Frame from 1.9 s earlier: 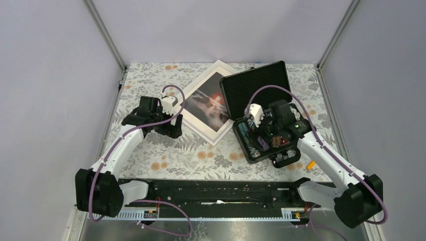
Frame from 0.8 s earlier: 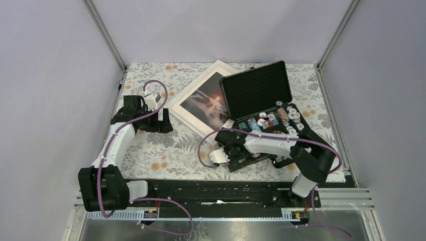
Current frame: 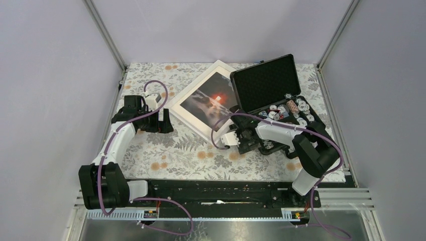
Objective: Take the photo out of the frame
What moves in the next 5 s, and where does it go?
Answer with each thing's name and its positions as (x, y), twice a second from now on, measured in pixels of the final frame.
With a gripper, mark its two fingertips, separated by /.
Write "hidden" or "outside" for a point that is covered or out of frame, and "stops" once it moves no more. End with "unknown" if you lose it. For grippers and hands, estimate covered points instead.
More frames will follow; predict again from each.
white picture frame: (214, 102) (214, 102) (214, 102) (214, 102) (213, 102) (209, 104) (204, 110) (198, 115) (195, 118) stops
black poker chip case: (275, 105) (286, 98) (292, 97) stops
robot's left gripper: (157, 128)/(173, 129) (157, 128)/(173, 129) (157, 127)/(172, 129) (162, 96)/(176, 101) (173, 92)/(182, 95) (172, 104)/(176, 105) (155, 130)/(163, 131) (173, 124)/(183, 137) (194, 144)/(196, 160) (200, 153)/(200, 161) (204, 156)/(205, 159)
robot's right gripper: (254, 144)/(247, 127) (260, 130)/(255, 114) (260, 119)/(259, 103) (246, 107)/(255, 93) (239, 110)/(253, 101) (238, 107)/(252, 101) (234, 109)/(248, 106) (234, 119)/(247, 117) (233, 121)/(245, 119) (233, 127)/(245, 127) (229, 127)/(240, 129)

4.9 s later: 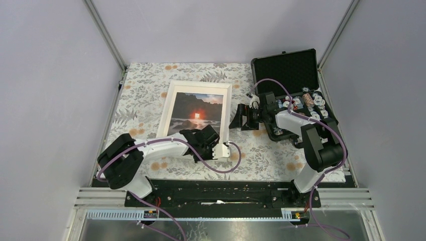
white picture frame: (196, 119) (197, 121) (198, 121) (198, 120) (198, 120) (201, 118) (208, 110) (214, 95) (197, 88) (194, 82) (200, 91)
robot's left gripper: (203, 156)/(203, 159) (208, 155)/(208, 158) (209, 153)/(210, 156) (213, 151)/(214, 154) (212, 151)/(213, 155) (202, 133)/(209, 148) (163, 104)/(179, 109) (144, 101)/(160, 101) (132, 101)/(148, 98) (119, 97)/(134, 91) (115, 98)/(129, 91)
robot's right gripper: (230, 127)/(241, 129) (226, 129)/(236, 134) (222, 128)/(228, 135) (217, 130)/(221, 139) (218, 134)/(220, 137) (221, 134)/(223, 136) (228, 123)/(231, 124) (237, 107)/(241, 106) (223, 102)/(227, 98) (230, 81)/(233, 76) (223, 99)/(224, 94)

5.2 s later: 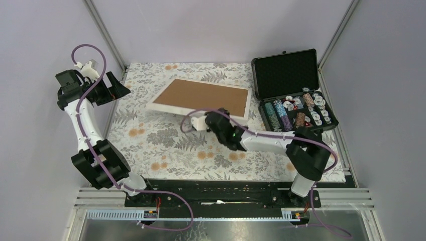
white picture frame: (201, 101) (193, 118) (191, 126) stops
robot's left gripper: (114, 96)/(129, 90) (118, 102)/(133, 99) (125, 109)/(141, 107) (133, 111)/(149, 111) (156, 115)/(170, 122) (170, 120)/(182, 129) (177, 122)/(188, 133) (178, 125)/(190, 135) (180, 126)/(191, 136) (180, 125)/(191, 135) (182, 123)/(193, 133)
robot's right gripper: (221, 112)/(221, 108) (212, 133)/(212, 129) (213, 151)/(212, 137) (211, 169)/(208, 150) (225, 149)/(227, 130) (264, 148)/(269, 131) (301, 154)/(306, 139) (310, 168)/(312, 151) (308, 172)/(309, 157) (308, 162)/(308, 162) (293, 140)/(293, 140)

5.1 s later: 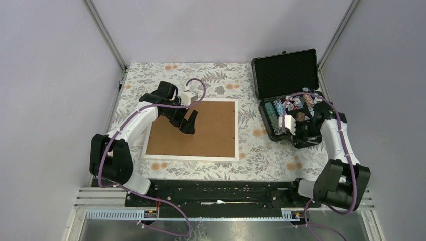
orange-handled screwdriver: hidden (261, 127) (224, 117) (213, 118) (208, 113) (202, 104) (204, 109) (209, 119) (211, 127) (210, 130) (210, 131)
robot's left gripper: (183, 123)/(194, 132) (191, 105)/(202, 113) (204, 107)/(212, 113) (211, 109)/(213, 109) (205, 105)/(205, 105) (202, 96)/(202, 96) (200, 101)/(202, 102) (196, 117)/(202, 119) (203, 127)/(206, 127) (205, 130)/(206, 130) (206, 132)/(206, 131)
robot's right gripper: (288, 137)/(288, 137) (249, 106)/(249, 106) (211, 99)/(211, 99) (204, 98)/(204, 98) (204, 102)/(211, 94) (206, 121)/(211, 115) (207, 124)/(207, 124) (221, 131)/(221, 131) (222, 135)/(222, 135) stops

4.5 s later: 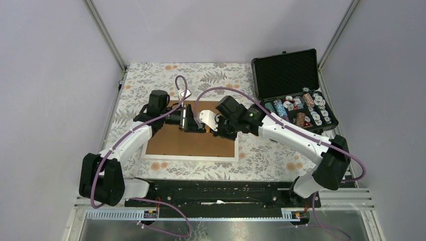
orange-handled screwdriver: (210, 130) (210, 131) (209, 132) (211, 134) (213, 137) (214, 136) (217, 135) (218, 134) (218, 134) (218, 136) (219, 140)
robot's left gripper: (205, 130)/(206, 130) (206, 132)/(206, 131) (202, 131)/(203, 131) (205, 134)/(206, 134) (209, 136)/(210, 136) (211, 135)/(212, 135) (213, 134)/(214, 134) (214, 134)/(215, 134) (214, 135)/(215, 135) (214, 136)/(215, 136) (218, 145)/(219, 145)
robot's right gripper: (222, 136)/(222, 136) (222, 136)/(222, 136) (220, 136)/(226, 119) (235, 133)/(245, 124) (239, 135)/(246, 132) (239, 137)/(243, 136) (237, 140)/(241, 139) (237, 140)/(240, 139) stops

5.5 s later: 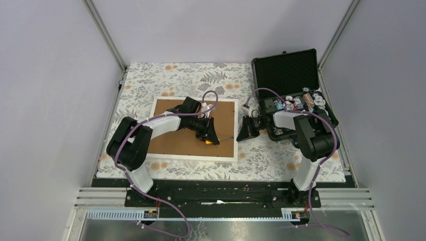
orange-handled screwdriver: (219, 140) (219, 127) (216, 128) (217, 134) (217, 131) (215, 132) (211, 133) (211, 133) (214, 134) (216, 134) (217, 134)
robot's left gripper: (218, 143)/(220, 143) (217, 132)/(219, 132) (214, 132)/(216, 132) (218, 138)/(219, 138) (215, 133)/(216, 132) (215, 133)/(217, 132) (215, 133)/(216, 133) (211, 136)/(212, 135) (214, 133)/(215, 133) stops
robot's right gripper: (236, 140)/(237, 140) (235, 139)/(238, 138) (234, 133)/(238, 120) (227, 137)/(227, 136) (224, 137)/(224, 137) (222, 138)/(222, 138) (220, 145)/(222, 135) (240, 140)/(246, 130) (241, 143)/(245, 137) (239, 139)/(242, 134) (238, 141)/(241, 137)

